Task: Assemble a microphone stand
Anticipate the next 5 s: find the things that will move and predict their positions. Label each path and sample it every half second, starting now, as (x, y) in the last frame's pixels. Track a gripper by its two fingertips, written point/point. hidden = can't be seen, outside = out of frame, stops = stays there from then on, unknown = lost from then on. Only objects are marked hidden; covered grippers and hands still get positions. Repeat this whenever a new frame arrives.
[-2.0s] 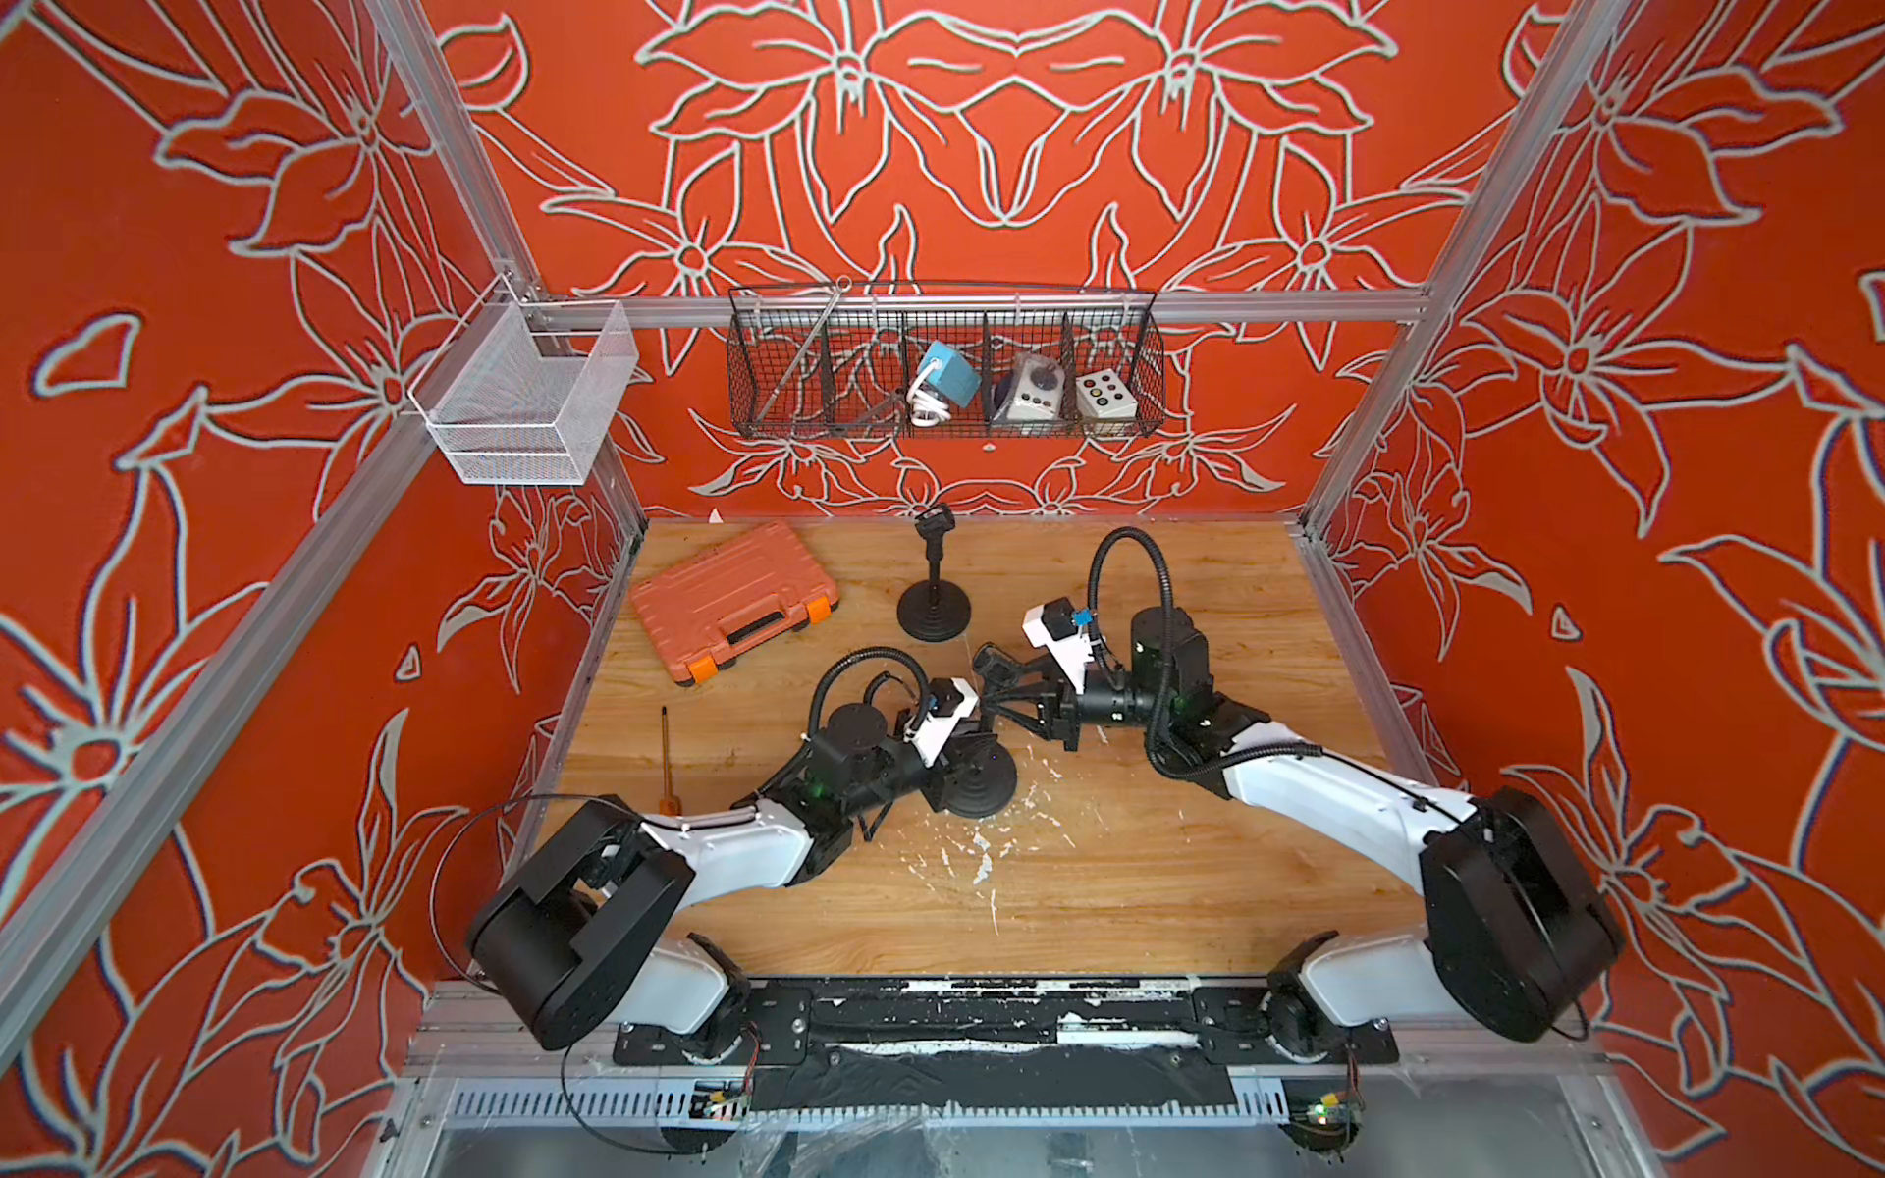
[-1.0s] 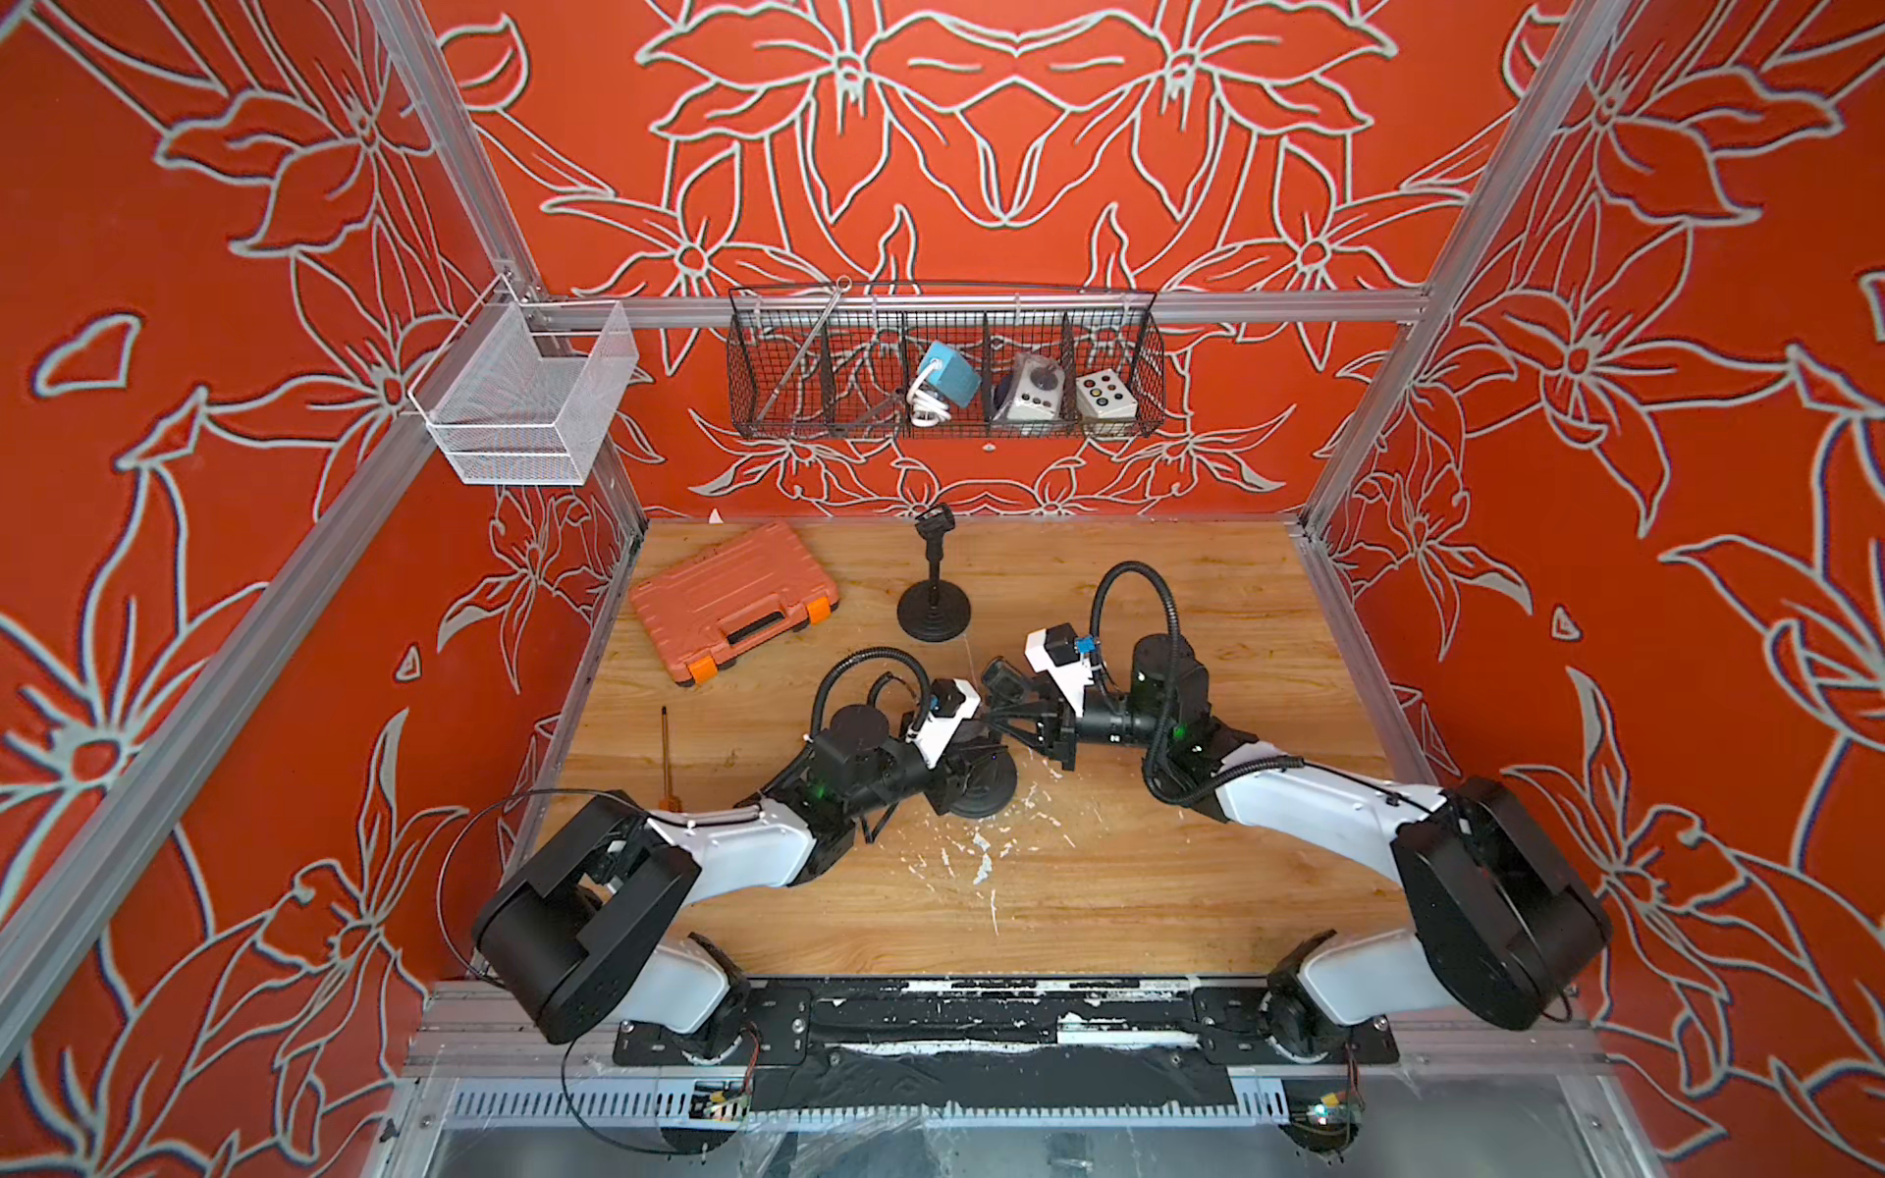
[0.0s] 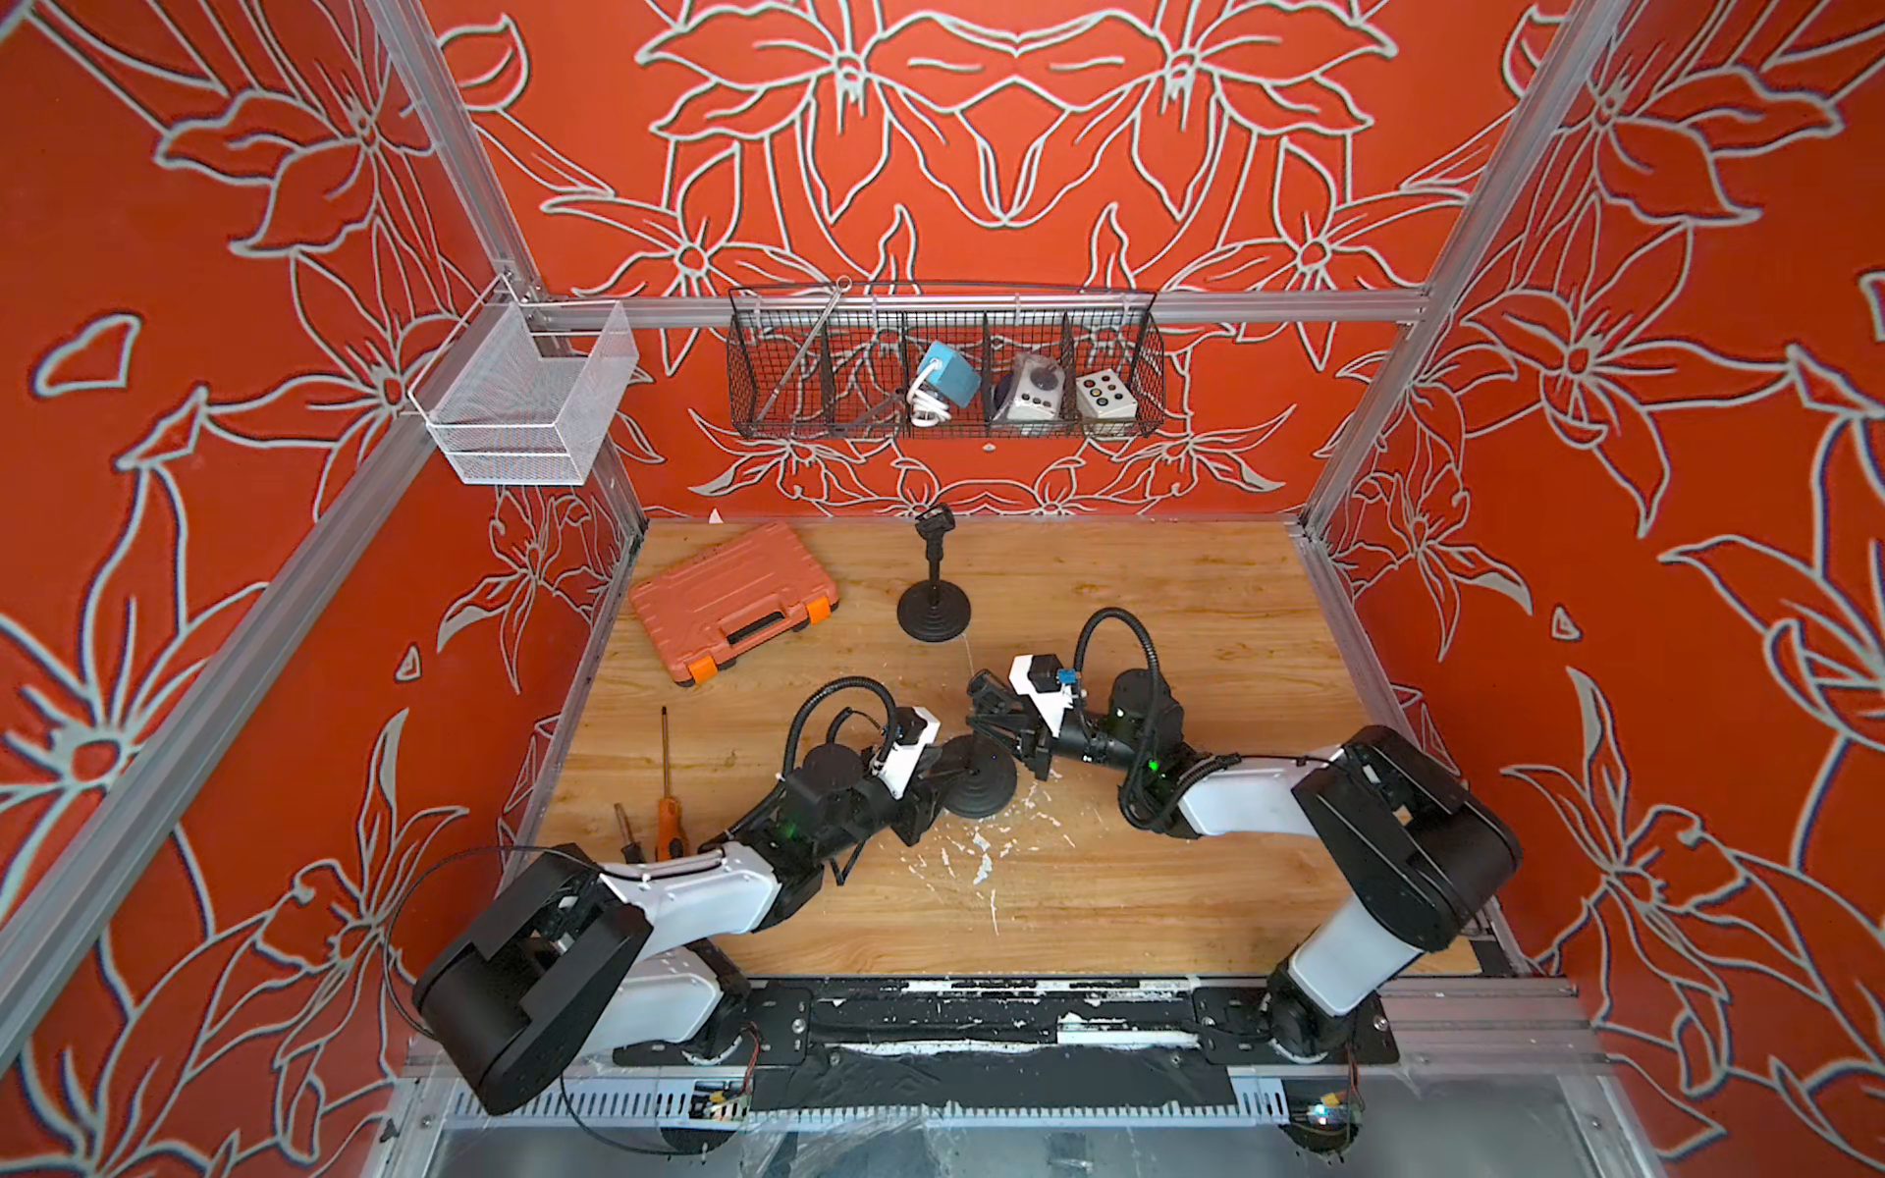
robot's left gripper: (942, 754)/(964, 775) (942, 760)/(962, 779) (953, 754)/(970, 772) (953, 755)/(969, 771) (963, 754)/(976, 769) (966, 752)/(978, 767) (970, 750)/(982, 765) (978, 737)/(988, 748) (986, 741)/(991, 748) stops
robot's right gripper: (967, 721)/(971, 705) (965, 725)/(970, 709) (960, 732)/(966, 716) (959, 735)/(965, 719) (964, 718)/(973, 705) (969, 713)/(982, 702) (966, 716)/(978, 706) (963, 716)/(978, 707) (965, 719)/(980, 709) (1000, 757)/(1021, 731) (995, 764)/(1008, 723)

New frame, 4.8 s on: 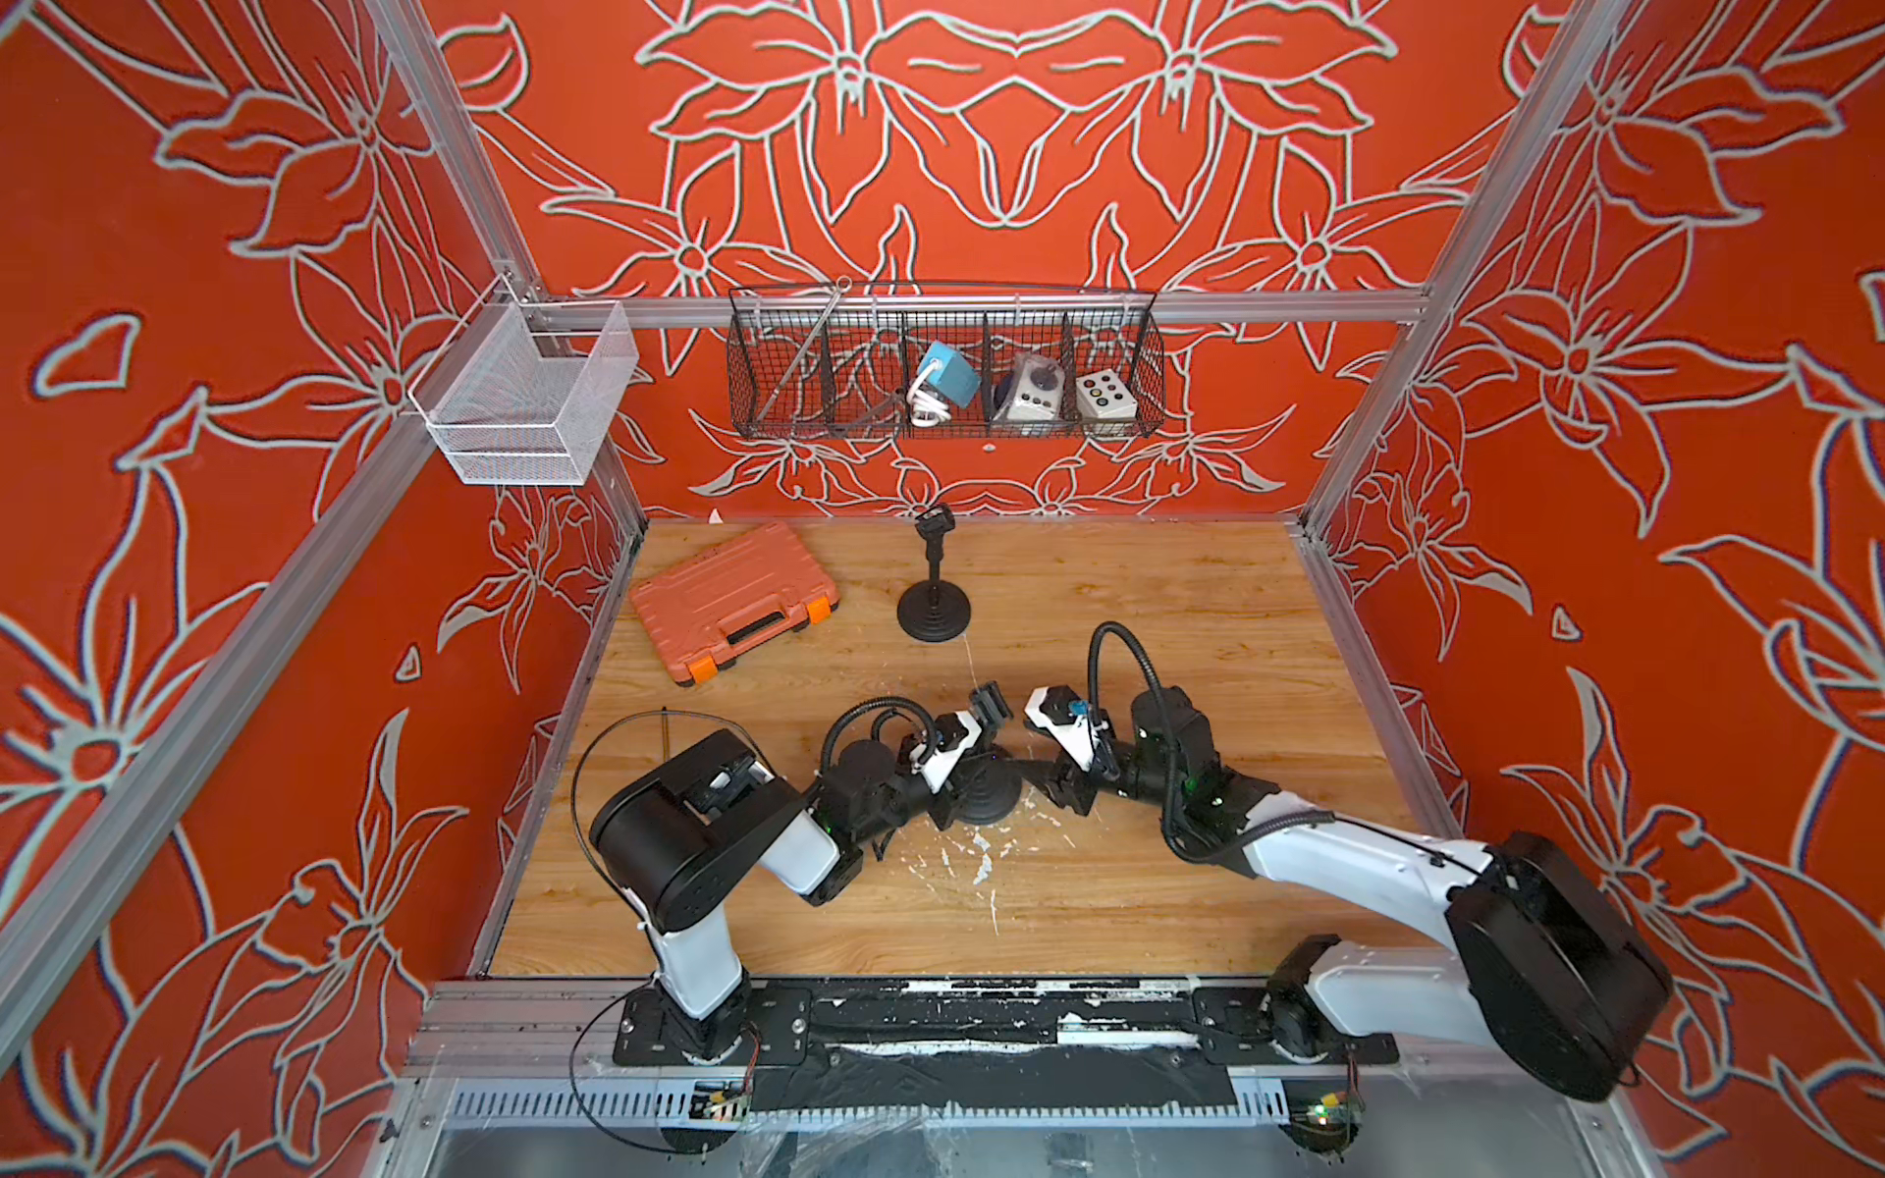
robot's right gripper: (1005, 763)/(1023, 726) (992, 748)/(998, 709) (983, 756)/(980, 726) (985, 752)/(984, 734) (982, 743)/(990, 726) (984, 733)/(997, 720) (993, 736)/(1004, 722) (993, 733)/(1004, 719) (992, 735)/(1002, 721) (990, 735)/(999, 721) (981, 752)/(988, 737)

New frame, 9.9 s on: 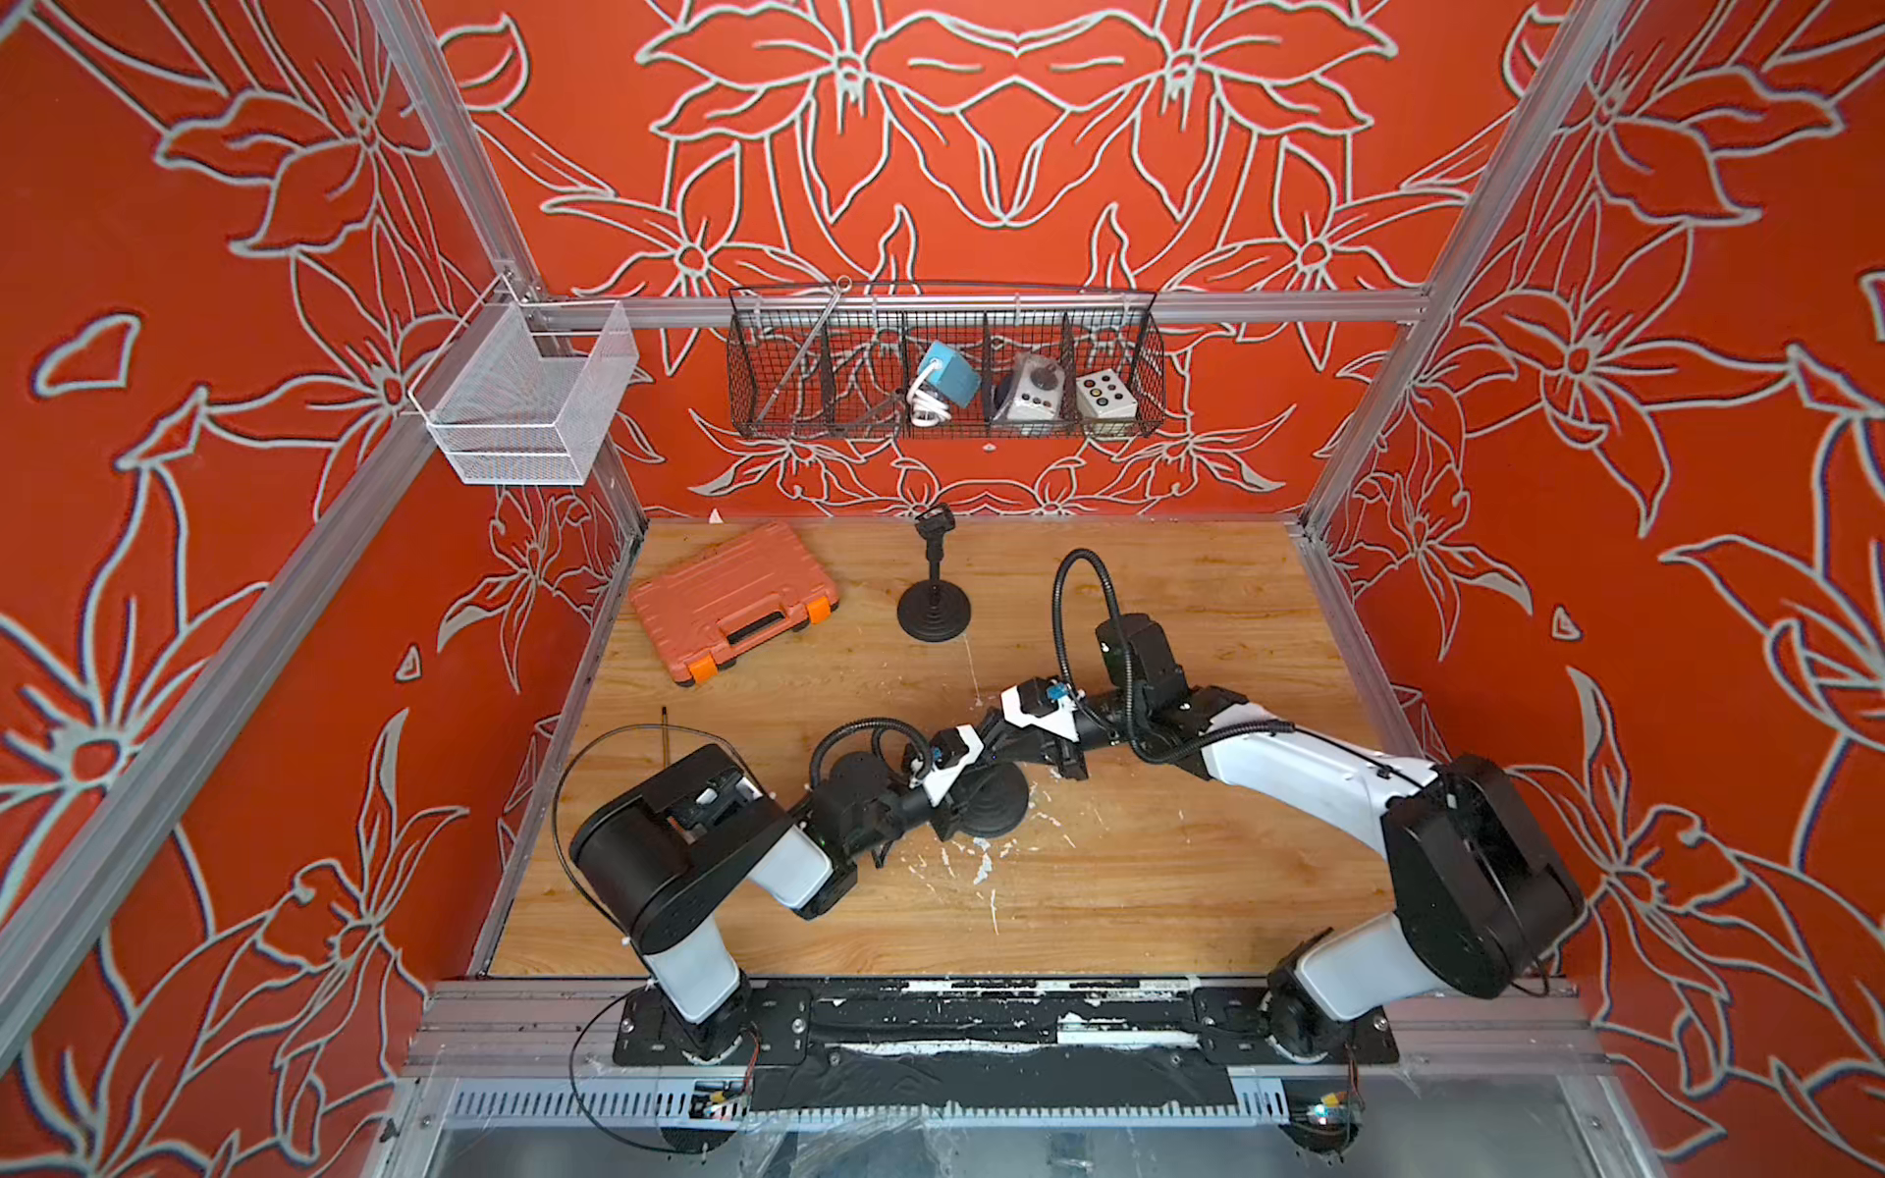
black round stand base: (987, 798) (990, 795) (993, 792) (995, 789) (995, 789) (995, 789) (998, 782) (1005, 753) (1012, 732) (1001, 727) (986, 720)
black pole with microphone clip: (995, 745) (996, 743) (997, 741) (998, 739) (998, 739) (998, 739) (1005, 727) (1017, 683) (1028, 649) (1023, 638) (1013, 627)
robot's left gripper: (996, 757)/(1001, 765) (992, 753)/(1002, 769) (1002, 747)/(1007, 753) (1003, 746)/(1008, 754) (1003, 747)/(1008, 754) (1003, 747)/(1009, 756) (973, 727)/(997, 748) (920, 733)/(949, 726) (932, 751)/(953, 726) (953, 758)/(976, 725) (962, 743)/(980, 709)
robot's right gripper: (985, 755)/(984, 745) (983, 760)/(989, 744) (985, 743)/(997, 730) (1010, 764)/(1027, 730) (996, 760)/(1009, 720) (986, 745)/(990, 729) (996, 730)/(1001, 714) (1010, 667)/(1020, 653) (1017, 646)/(1027, 634) (1011, 631)/(1022, 619) (999, 627)/(1009, 617)

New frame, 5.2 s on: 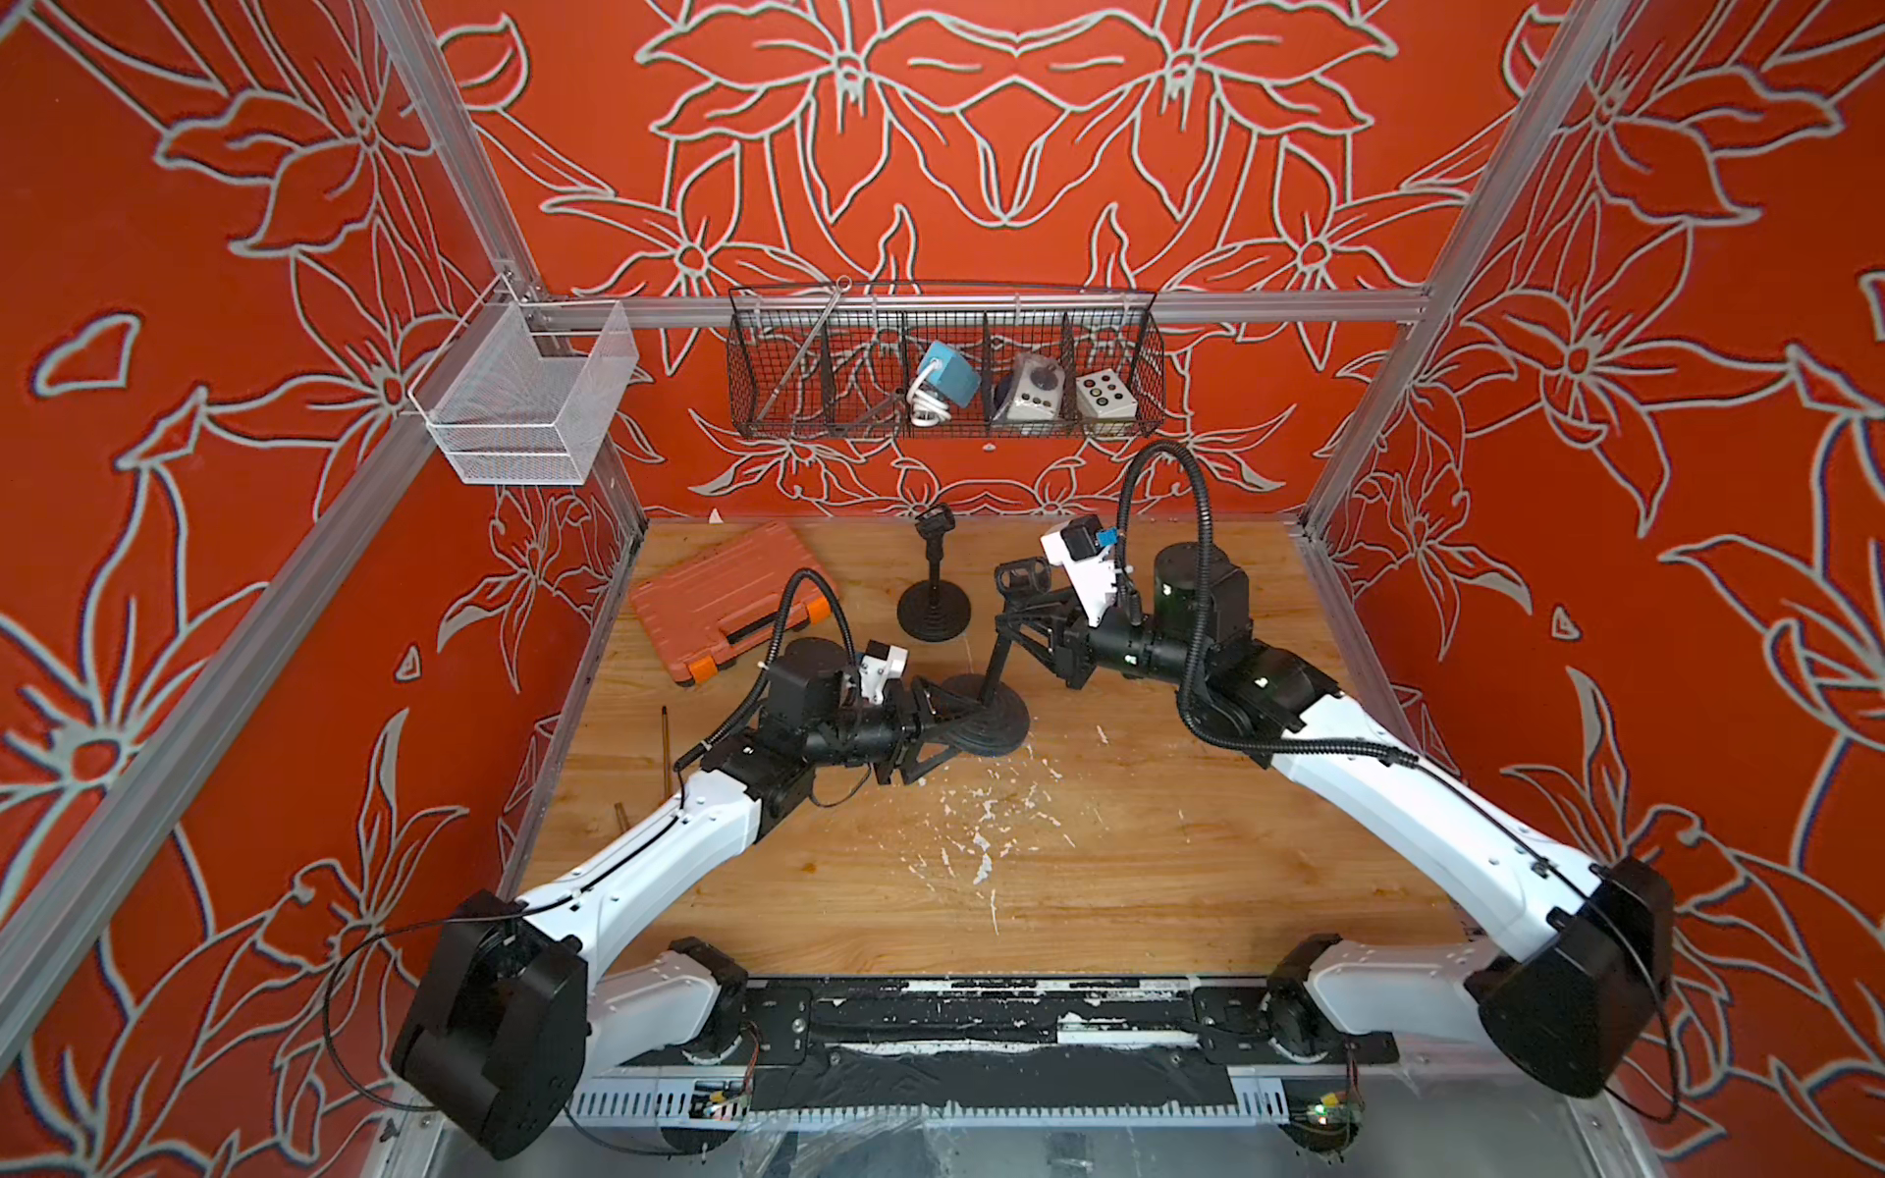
black round stand base: (981, 716) (979, 701) (974, 686) (953, 667) (933, 651) (953, 665) (958, 670) (963, 674) (960, 672) (949, 641) (950, 645)
black pole with microphone clip: (1010, 621) (1010, 605) (1004, 592) (978, 576) (953, 554) (974, 573) (978, 576) (981, 577) (981, 574) (967, 550) (969, 551)
robot's left gripper: (963, 743)/(980, 710) (971, 719)/(977, 703) (969, 696)/(971, 688) (955, 682)/(957, 675) (932, 661)/(933, 653) (946, 680)/(947, 673) (952, 681)/(953, 674) (954, 687)/(955, 680) (953, 685)/(954, 677) (944, 653)/(945, 645) (942, 659)/(943, 652)
robot's right gripper: (996, 620)/(1006, 610) (994, 609)/(1003, 598) (993, 592)/(1006, 583) (976, 584)/(1012, 569) (1006, 621)/(1032, 588) (989, 658)/(998, 627) (972, 636)/(977, 609) (961, 632)/(962, 624) (963, 624)/(973, 617) (969, 652)/(1007, 609) (984, 674)/(1001, 631)

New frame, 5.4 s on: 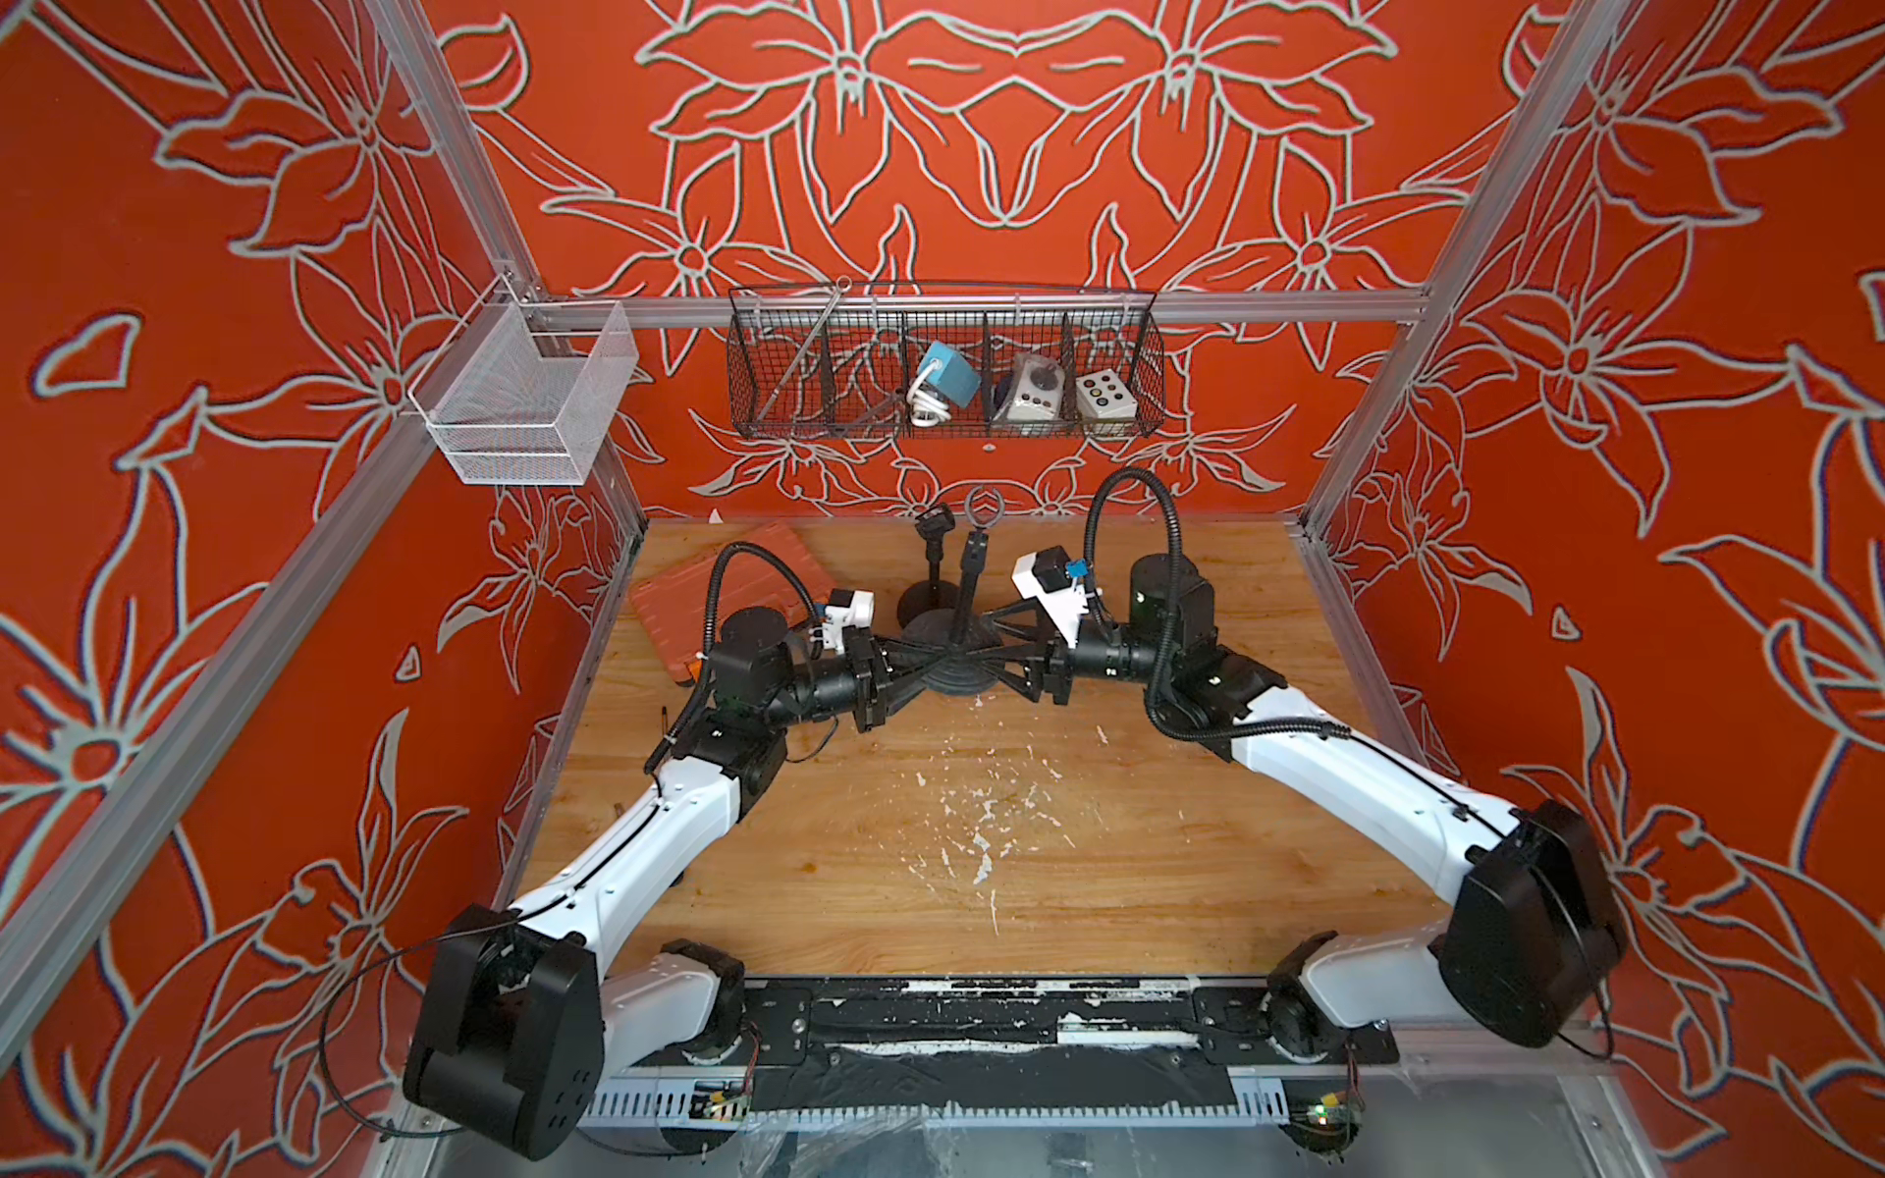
black pole with microphone clip: (972, 554) (972, 551) (963, 558) (939, 548) stops
robot's right gripper: (969, 657)/(982, 620) (947, 612)/(949, 607) (942, 614)/(953, 608) (943, 642)/(968, 613) (954, 647)/(967, 620) (930, 615)/(938, 594) (917, 608)/(919, 602) (912, 600)/(924, 595) (932, 623)/(961, 598) (944, 640)/(959, 610) (923, 628)/(932, 606)

